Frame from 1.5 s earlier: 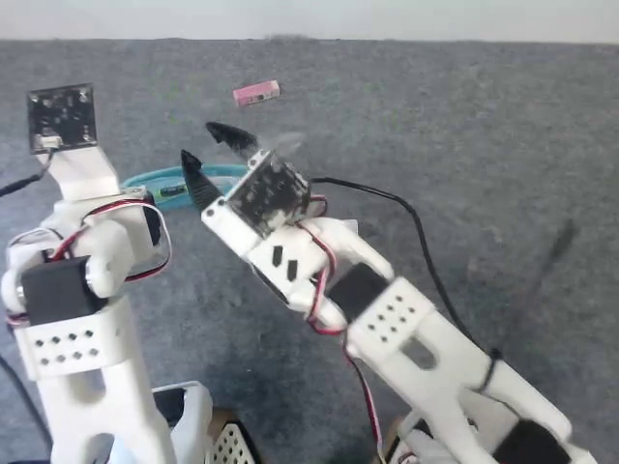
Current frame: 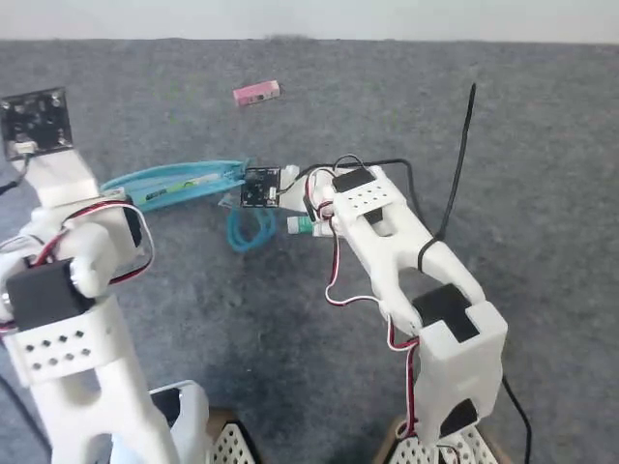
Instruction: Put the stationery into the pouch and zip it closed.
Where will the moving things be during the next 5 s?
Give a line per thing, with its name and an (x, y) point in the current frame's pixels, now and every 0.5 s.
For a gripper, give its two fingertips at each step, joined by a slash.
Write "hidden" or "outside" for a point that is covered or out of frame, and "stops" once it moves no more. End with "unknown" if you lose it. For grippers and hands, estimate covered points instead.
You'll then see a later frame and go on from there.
green and white glue stick: (319, 224) (326, 234) (333, 243) (323, 202) (301, 129) (207, 121) (169, 113) (165, 128) (164, 138) (162, 138) (184, 135)
right gripper: (318, 236)/(320, 201) (322, 243)/(325, 216) (326, 250)/(331, 230) (312, 212)/(327, 196) (286, 144)/(317, 130) (192, 132)/(222, 115) (153, 126)/(184, 111) (149, 141)/(180, 124) (148, 152)/(179, 135) (148, 152)/(177, 135) (155, 148)/(194, 128)

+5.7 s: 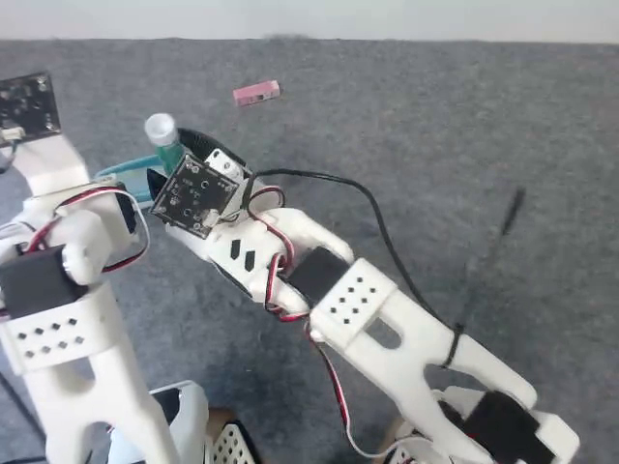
green and white glue stick: (168, 149) (183, 140) hidden hidden hidden hidden (326, 301) hidden hidden (225, 123) (182, 116)
right gripper: (148, 169)/(178, 131) (160, 148)/(190, 109) (161, 147)/(178, 127) (178, 162)/(185, 154) (254, 235)/(262, 221) (315, 296)/(325, 272) (315, 310)/(326, 275) (313, 323)/(317, 295) (314, 294)/(322, 274) (249, 189)/(276, 171) (163, 122)/(196, 103)

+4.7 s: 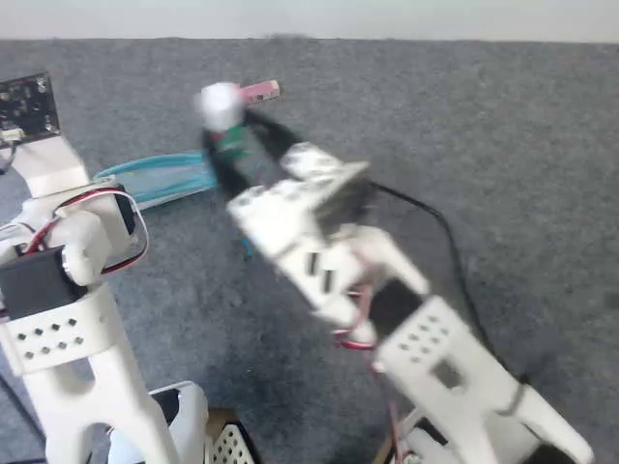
translucent pouch with blue zipper: (166, 182) (166, 182) (161, 181) (152, 179) stops
green and white glue stick: (225, 123) (154, 112) (157, 123) (153, 137) (159, 139) (187, 151) hidden hidden hidden hidden (180, 158)
left gripper: (97, 190)/(103, 191) (97, 190)/(103, 191) (92, 192)/(99, 193) (83, 195)/(90, 196) stops
right gripper: (205, 130)/(243, 112) (135, 116)/(165, 98) (137, 127)/(169, 107) (135, 142)/(164, 124) (136, 142)/(164, 122) (141, 147)/(166, 119) (132, 154)/(160, 112) (131, 142)/(162, 106) (141, 117)/(181, 93) (138, 116)/(170, 100) (125, 130)/(135, 123)

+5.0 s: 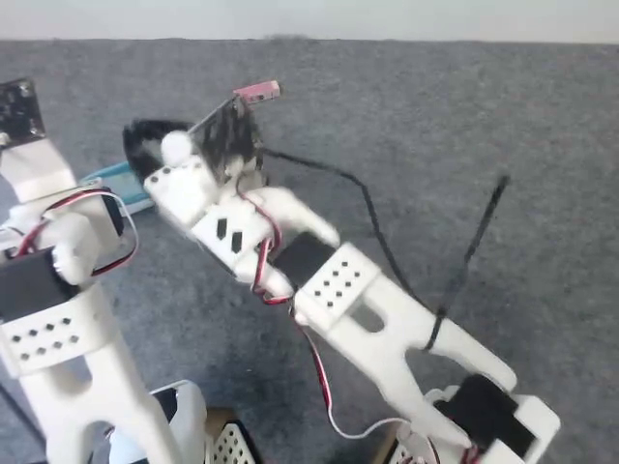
translucent pouch with blue zipper: (153, 181) (146, 184) (150, 190) (154, 190) (152, 185) (153, 186) (153, 187) (151, 187) (149, 186) (146, 185) (127, 186)
green and white glue stick: (180, 158) (163, 145) (166, 137) (168, 130) (159, 120) (165, 121) hidden hidden hidden hidden hidden
left gripper: (85, 195)/(92, 196) (78, 197)/(85, 198) (82, 195)/(89, 196) (88, 187)/(95, 188) (88, 179)/(95, 180) (90, 179)/(96, 180) (89, 179)/(96, 180) (87, 178)/(93, 179) (84, 176)/(91, 177) (81, 174)/(88, 175) (60, 177)/(67, 177)
right gripper: (125, 130)/(135, 123) (107, 116)/(117, 111) (112, 112)/(122, 107) (118, 105)/(128, 101) (112, 93)/(122, 89) (120, 95)/(159, 79) (141, 88)/(187, 70) (144, 89)/(189, 69) (143, 93)/(187, 72) (141, 97)/(184, 74) (181, 113)/(220, 90)

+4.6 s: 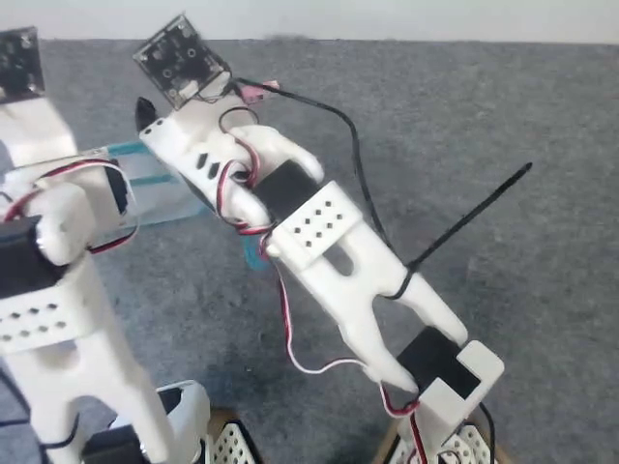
translucent pouch with blue zipper: (146, 185) (123, 187) (99, 189) (80, 190) (95, 185) (158, 167) (256, 141) (366, 132) (361, 163) (324, 224) (299, 237)
green and white glue stick: hidden hidden hidden hidden hidden hidden hidden hidden hidden (314, 181) (299, 184)
green pen: hidden hidden hidden hidden hidden hidden hidden (404, 131) (371, 168) (342, 214) (308, 221)
left gripper: (80, 174)/(87, 175) (55, 177)/(62, 178) (30, 181)/(37, 181) (9, 184)/(16, 184) (22, 176)/(29, 176) (83, 149)/(90, 150) (181, 112)/(188, 114) (287, 96)/(295, 99) (288, 145)/(295, 148) (250, 251)/(263, 257) (204, 246)/(238, 259)
right gripper: (140, 98)/(184, 74) (191, 117)/(229, 93) (242, 136)/(274, 112) (271, 143)/(299, 120) (246, 137)/(270, 118) (305, 172)/(324, 152) (415, 175)/(434, 159) (465, 256)/(482, 248) (479, 293)/(493, 289) stops

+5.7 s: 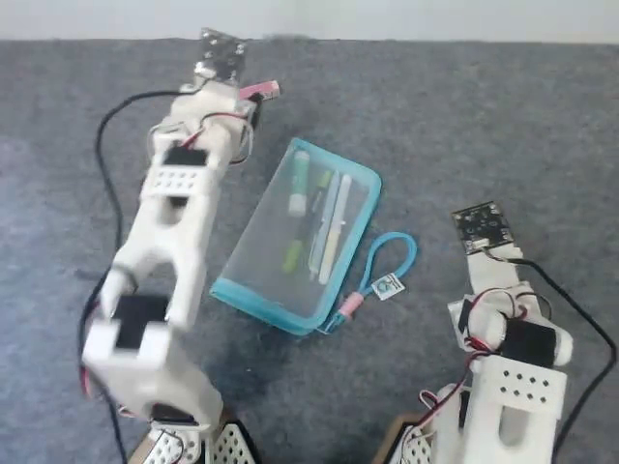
left gripper: (221, 116)/(255, 121) (228, 108)/(269, 109) (227, 114)/(266, 114) (231, 112)/(259, 114) (232, 99)/(254, 98) (228, 97)/(251, 93) (229, 112)/(246, 113) (191, 89)/(208, 89) (104, 53)/(122, 50) (91, 230)/(109, 217) (123, 289)/(133, 288)
right gripper: (467, 298)/(482, 293) (462, 297)/(477, 291) (462, 297)/(477, 291) (462, 297)/(477, 291) (462, 297)/(477, 291) (462, 297)/(477, 291) (462, 297)/(477, 291) (466, 296)/(480, 291) (475, 296)/(488, 292) (465, 294)/(476, 290) (464, 313)/(474, 311)

